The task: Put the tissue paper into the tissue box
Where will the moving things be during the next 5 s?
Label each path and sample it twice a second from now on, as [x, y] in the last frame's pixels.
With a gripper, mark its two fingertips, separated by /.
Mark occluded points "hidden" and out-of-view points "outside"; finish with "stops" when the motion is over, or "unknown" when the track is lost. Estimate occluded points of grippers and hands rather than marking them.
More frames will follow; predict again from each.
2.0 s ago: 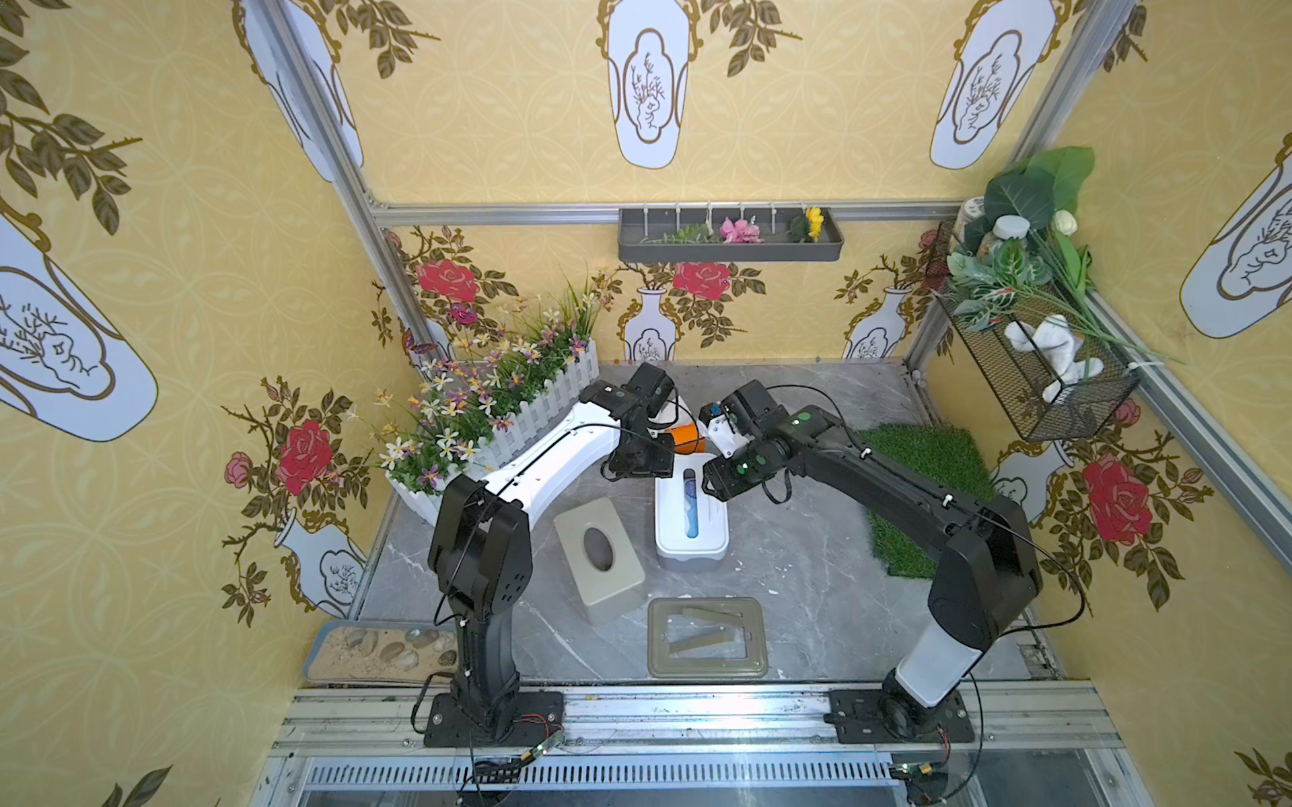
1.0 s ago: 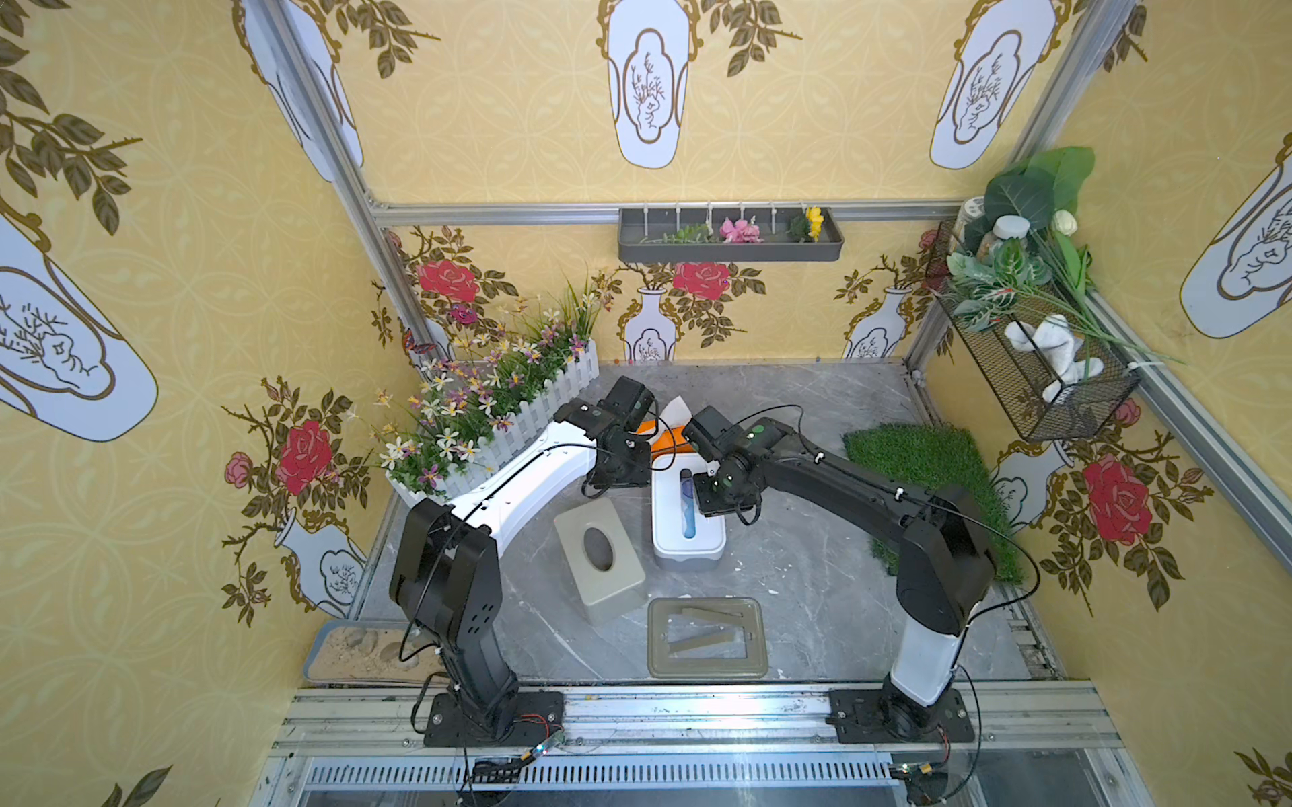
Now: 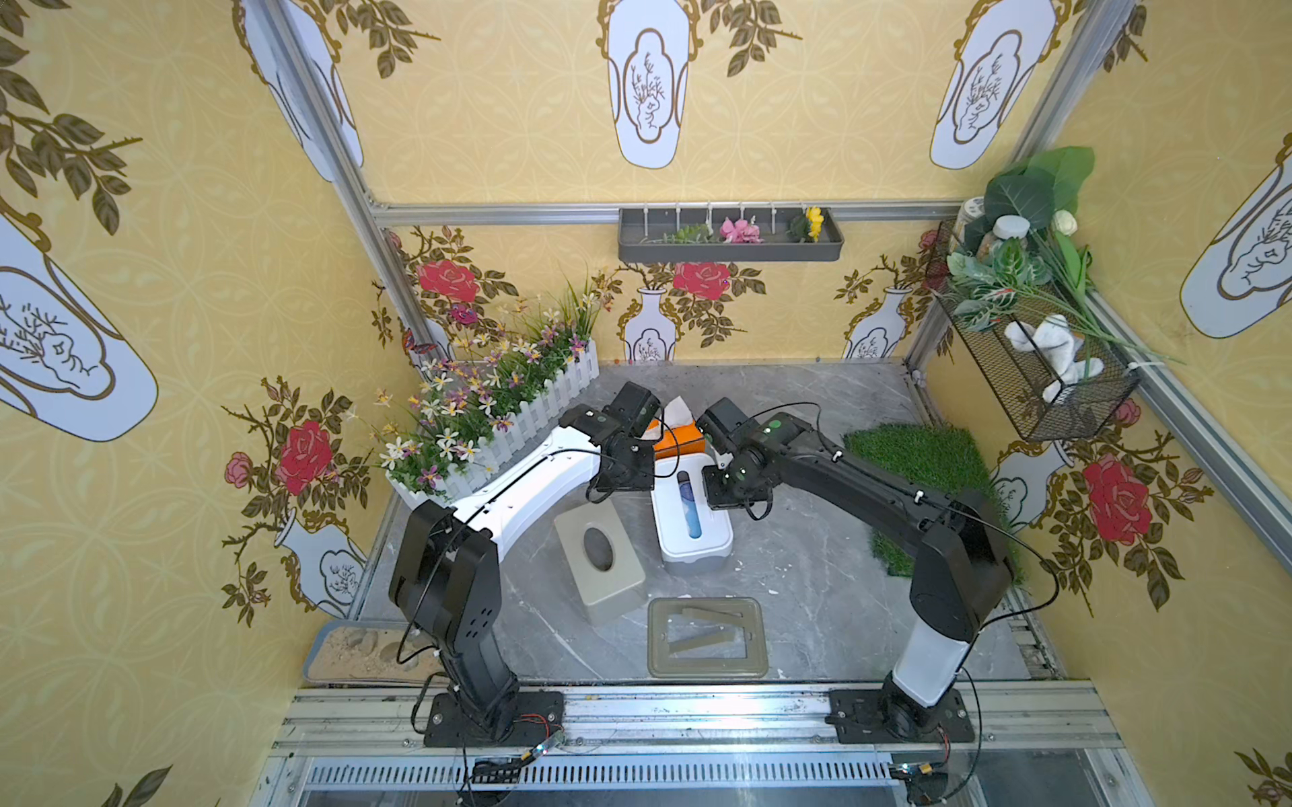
white slotted lid: [688, 504] [690, 504] [688, 506] [688, 506] [688, 506] [688, 506] [688, 506] [686, 506] [690, 502] [692, 500] [725, 486]
right gripper: [707, 492]/[713, 508] [709, 492]/[715, 508] [697, 496]/[702, 512] [705, 495]/[710, 511] [721, 487]/[726, 503] [711, 479]/[719, 491] [697, 486]/[702, 498] [697, 494]/[702, 508] [702, 490]/[709, 504] [709, 488]/[715, 502] [744, 481]/[748, 491]

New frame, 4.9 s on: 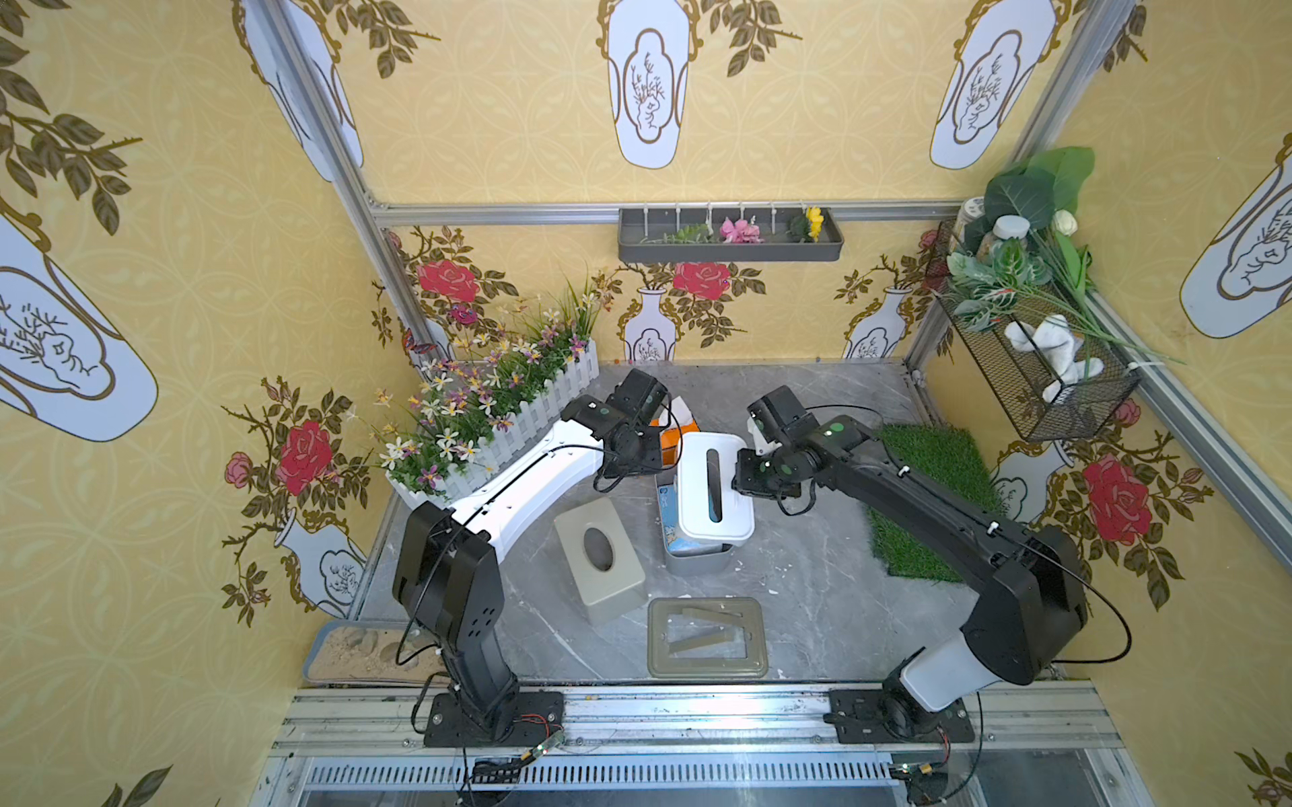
white slotted lid: [715, 486] [767, 484] [783, 494] [785, 500] [785, 500] [785, 502] [769, 492] [705, 490] [767, 478] [783, 492] [793, 497]
left gripper: [642, 476]/[656, 476] [672, 492]/[686, 492] [682, 498]/[694, 498] [686, 494]/[697, 494] [688, 488]/[697, 488] [688, 492]/[697, 492] [690, 474]/[701, 474] [622, 464]/[634, 464] [664, 490]/[676, 490] [672, 486]/[684, 486] [696, 495]/[706, 495]
right gripper: [733, 480]/[737, 490] [787, 482]/[791, 492] [801, 492]/[805, 502] [805, 498]/[810, 508] [805, 498]/[810, 508] [805, 500]/[810, 510] [787, 490]/[791, 500] [725, 484]/[729, 496] [785, 478]/[789, 488] [803, 490]/[808, 500] [812, 497]/[816, 507]

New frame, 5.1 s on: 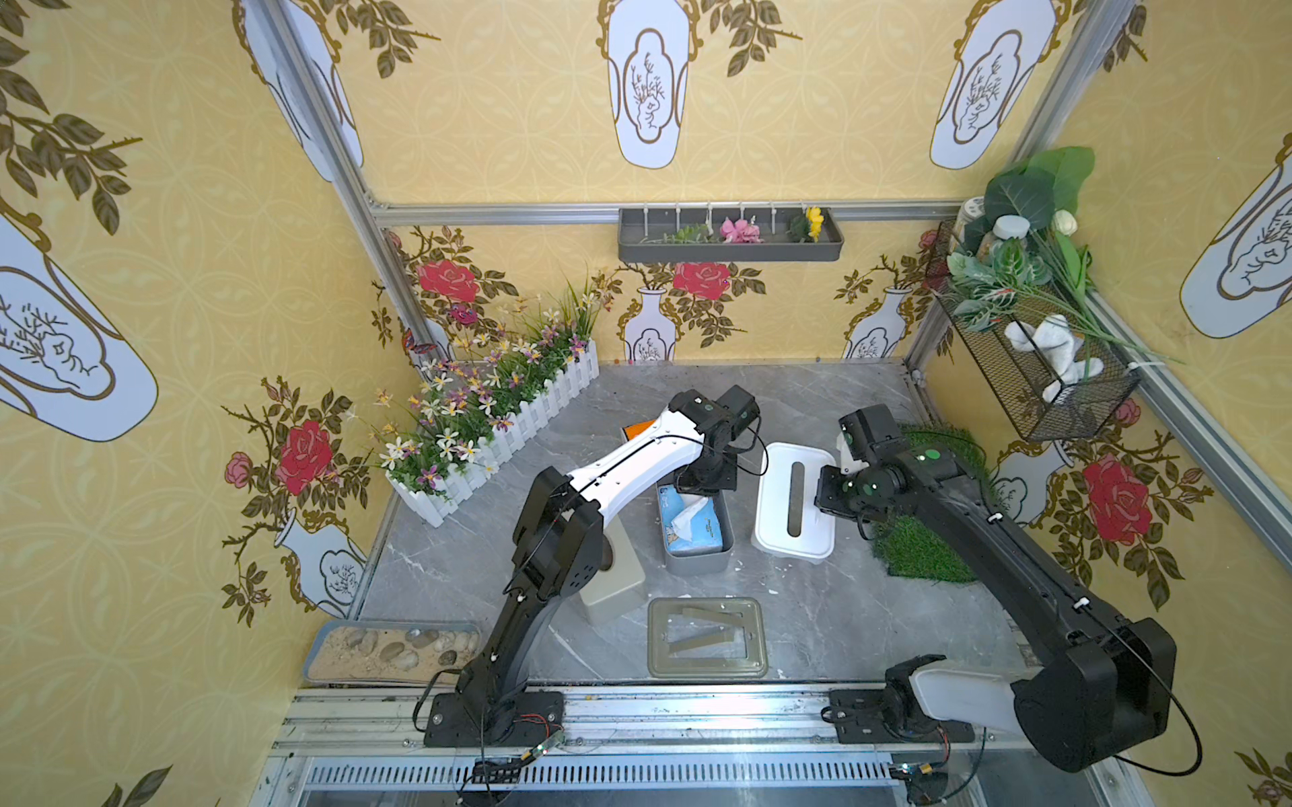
left gripper: [701, 496]/[711, 496] [707, 511]/[717, 511] [706, 519]/[716, 519] [703, 507]/[713, 507] [691, 511]/[701, 511] [695, 514]/[705, 514] [700, 518]/[710, 518] [682, 521]/[692, 521] [678, 521]/[688, 521] [686, 508]/[697, 508] [708, 515]/[718, 515]

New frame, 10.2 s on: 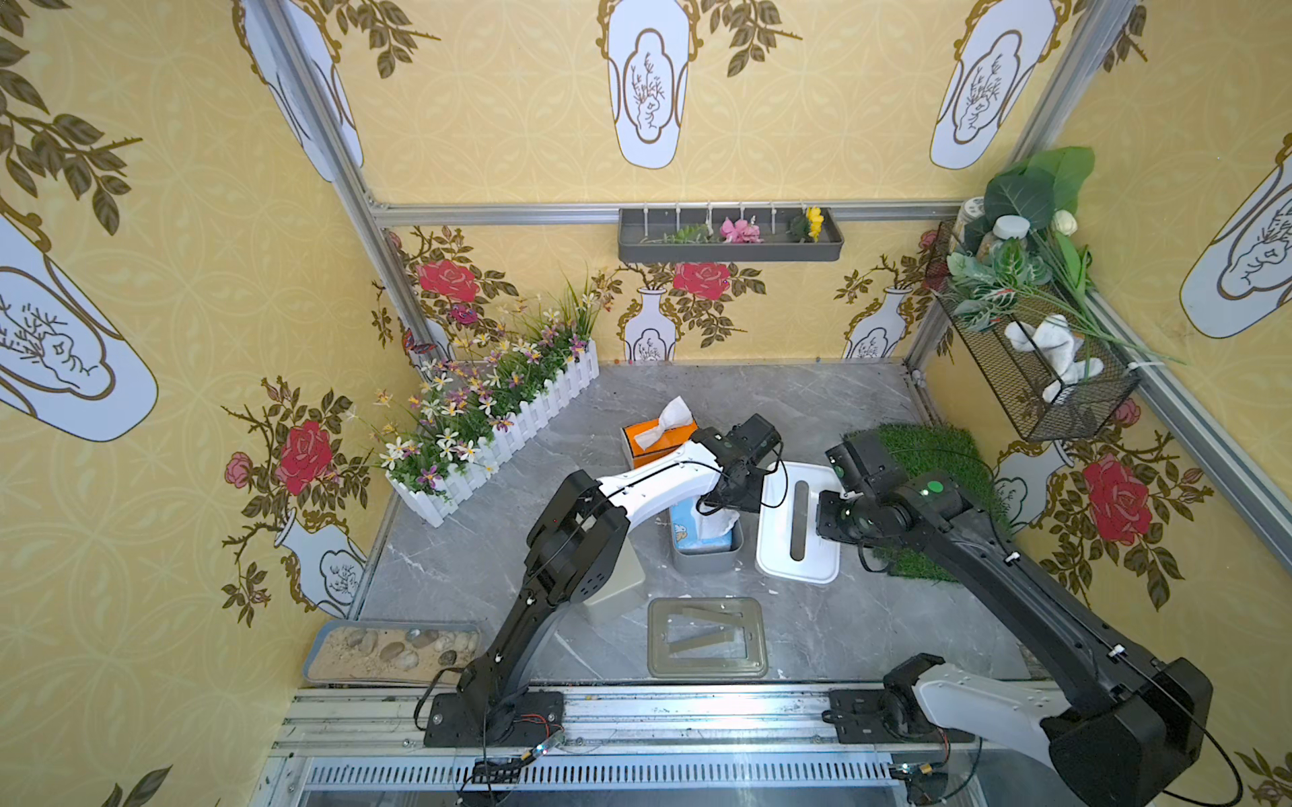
white slotted lid: [799, 521] [783, 513] [751, 502] [730, 492] [720, 492] [722, 502] [710, 500] [702, 497] stops
beige tissue box with oval hole: [600, 555] [600, 555] [600, 555] [600, 555] [600, 555] [600, 555] [600, 555] [600, 555] [583, 573] [565, 593] [565, 593]
left gripper: [729, 512]/[739, 512] [717, 497]/[727, 497] [690, 480]/[701, 480] [655, 475]/[665, 474] [634, 471]/[644, 469] [630, 469]/[640, 467] [632, 481]/[642, 479] [630, 498]/[640, 492] [632, 509]/[642, 503] [634, 519]/[644, 513] [639, 523]/[649, 517]
right gripper: [818, 523]/[822, 533] [801, 515]/[805, 525] [769, 502]/[773, 512] [748, 488]/[752, 498] [738, 485]/[742, 494] [740, 494]/[744, 502] [726, 492]/[730, 500] [718, 489]/[724, 497] stops

